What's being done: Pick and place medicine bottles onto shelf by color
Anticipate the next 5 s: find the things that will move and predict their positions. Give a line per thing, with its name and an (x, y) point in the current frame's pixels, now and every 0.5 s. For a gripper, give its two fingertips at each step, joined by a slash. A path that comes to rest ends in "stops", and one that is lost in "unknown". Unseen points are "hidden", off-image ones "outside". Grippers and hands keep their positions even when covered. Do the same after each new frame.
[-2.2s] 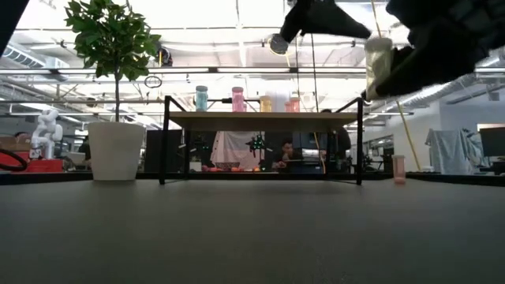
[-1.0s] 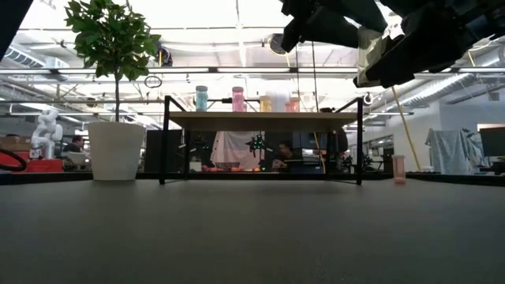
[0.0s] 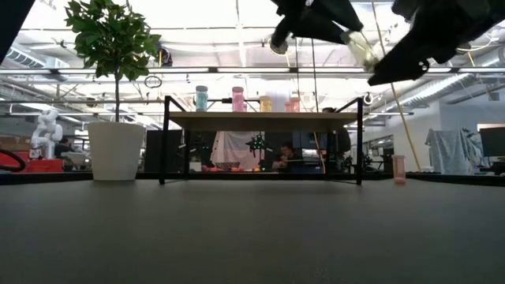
yellow medicine bottle: (361, 50) (308, 67) (271, 79) (266, 71) (268, 86) (266, 99) stops
left gripper: (348, 43)/(361, 28) (299, 59)/(310, 51) (264, 73)/(274, 67) (259, 65)/(269, 59) (263, 79)/(273, 74) (263, 91)/(273, 88) (262, 93)/(272, 91) (258, 95)/(268, 90) (256, 79)/(265, 72) (255, 59)/(264, 50) (253, 39)/(262, 28)
right gripper: (374, 70)/(368, 83) (378, 81)/(379, 92) (377, 89)/(384, 98) (372, 93)/(382, 102) (369, 95)/(380, 105) (368, 95)/(380, 106) (371, 97)/(382, 108) (372, 97)/(383, 109) (382, 110)/(397, 119) (394, 127)/(414, 132) (406, 144)/(431, 145)

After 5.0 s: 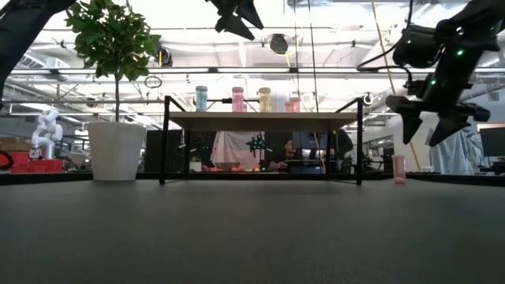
salmon-orange medicine bottle: (398, 170) (396, 170) (393, 177) (392, 178) (393, 178) (396, 178) (398, 171) (406, 136) (392, 75) (366, 41) (352, 38)
left gripper: (253, 39)/(262, 28) (249, 45)/(257, 34) (245, 48)/(253, 40) (245, 49)/(252, 42) (244, 49)/(252, 43) (242, 50)/(250, 44) (246, 48)/(254, 40) (282, 21)/(286, 17) (334, 12)/(341, 4) (348, 34)/(357, 22) (338, 48)/(348, 37)
right gripper: (406, 144)/(431, 145) (400, 155)/(421, 156) (400, 172)/(418, 173) (389, 161)/(396, 162) (387, 163)/(409, 164) (391, 180)/(413, 181) (400, 172)/(414, 175) (413, 126)/(423, 139) (403, 58)/(405, 83) (378, 21)/(378, 54) (365, 17)/(365, 52)

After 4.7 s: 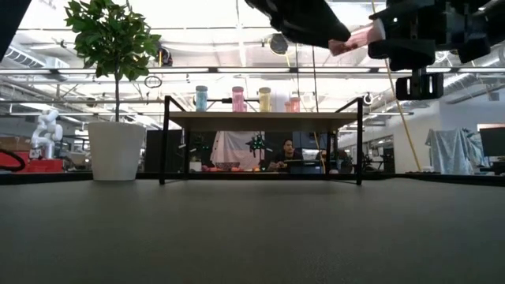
salmon-orange medicine bottle: (356, 39) (349, 38) (345, 37) hidden hidden hidden hidden hidden hidden hidden hidden
right gripper: (369, 17)/(369, 54) (362, 17)/(362, 51) (354, 14)/(356, 36) (342, 6)/(351, 4) outside outside outside outside outside (321, 8)/(324, 6) (319, 19)/(320, 24)

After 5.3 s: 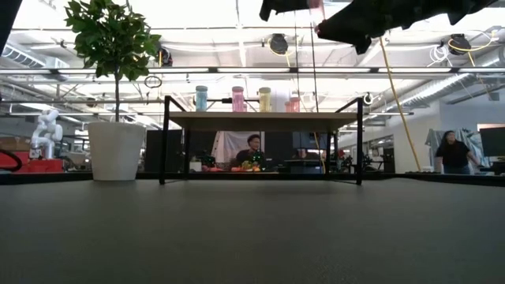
salmon-orange medicine bottle: (317, 14) (317, 15) (316, 18) (310, 31) (304, 56) (303, 73) (301, 91) (301, 101) stops
left gripper: (317, 6)/(320, 0) (317, 8)/(320, 1) (316, 11)/(322, 2) (310, 24)/(318, 15) (302, 49)/(311, 42) (301, 66)/(311, 60) (300, 83)/(310, 79) (298, 93)/(310, 89) (283, 56)/(297, 47) (241, 20)/(248, 10) (183, 48)/(185, 43)
right gripper: (317, 26)/(317, 35) (317, 26)/(318, 35) (320, 32)/(321, 41) (329, 42)/(333, 55) (342, 50)/(350, 67) (346, 55)/(355, 72) (350, 59)/(361, 77) (353, 62)/(364, 80) (355, 58)/(364, 75) (369, 24)/(372, 31) (398, 6)/(399, 10)

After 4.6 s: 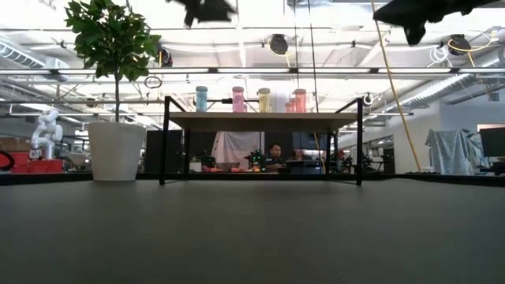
left gripper: (231, 21)/(235, 12) (171, 54)/(173, 51) (145, 85)/(146, 82) (140, 97)/(141, 94) (135, 108)/(136, 105) (132, 115)/(133, 112) stops
right gripper: (373, 14)/(375, 18) (404, 4)/(406, 8) (414, 7)/(415, 11) (405, 30)/(406, 34) (395, 54)/(396, 58) (389, 68)/(391, 72) stops

